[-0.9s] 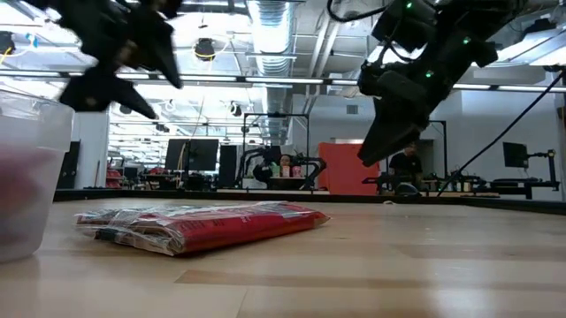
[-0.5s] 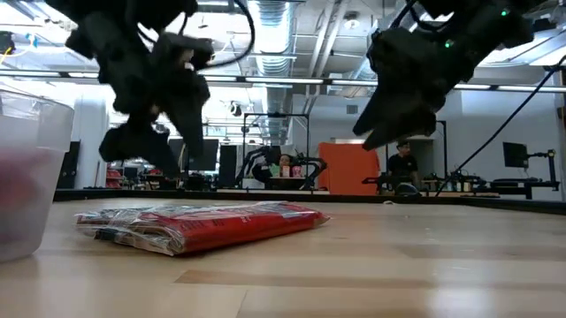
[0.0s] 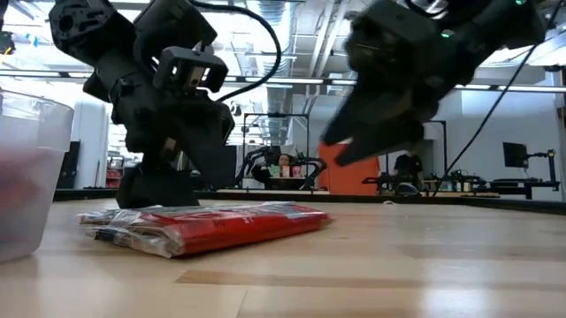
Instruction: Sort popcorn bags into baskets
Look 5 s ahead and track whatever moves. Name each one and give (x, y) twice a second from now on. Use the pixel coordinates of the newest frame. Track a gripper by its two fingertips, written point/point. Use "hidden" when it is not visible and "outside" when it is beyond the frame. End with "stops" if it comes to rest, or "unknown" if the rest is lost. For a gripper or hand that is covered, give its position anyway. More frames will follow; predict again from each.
red plastic-wrapped popcorn bag: (203, 227) (209, 226) (215, 221) (241, 219) (225, 115) hidden (12, 51) (7, 78) (4, 116) (4, 131) (5, 129)
robot's left gripper: (202, 218)/(220, 184) (208, 221)/(226, 184) (211, 219)/(229, 182) (234, 206)/(235, 205) (237, 113)/(237, 113) outside outside outside outside outside outside
robot's right gripper: (338, 147)/(350, 167) (307, 213)/(324, 225) (279, 214)/(300, 224) (275, 208)/(297, 220) (334, 73)/(349, 97) (351, 85)/(366, 105) (356, 100)/(372, 120) stops

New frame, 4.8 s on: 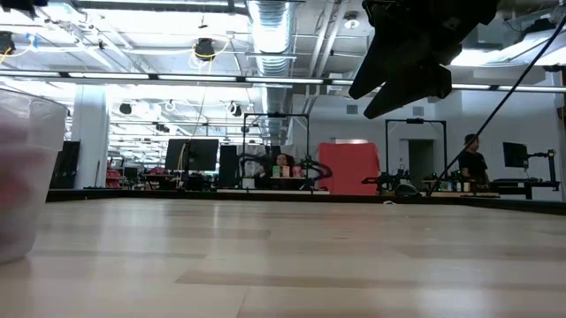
robot's left gripper: outside outside outside outside outside outside outside (90, 11)/(87, 8) (105, 50)/(98, 45) (119, 62)/(114, 57) (121, 64)/(116, 59)
robot's right gripper: (355, 99)/(370, 119) (355, 99)/(370, 119) (347, 104)/(365, 122) (311, 7)/(323, 45) outside/(362, 12) (414, 47)/(410, 74) (441, 35)/(441, 61) (429, 100)/(430, 119) (427, 125)/(431, 141) stops

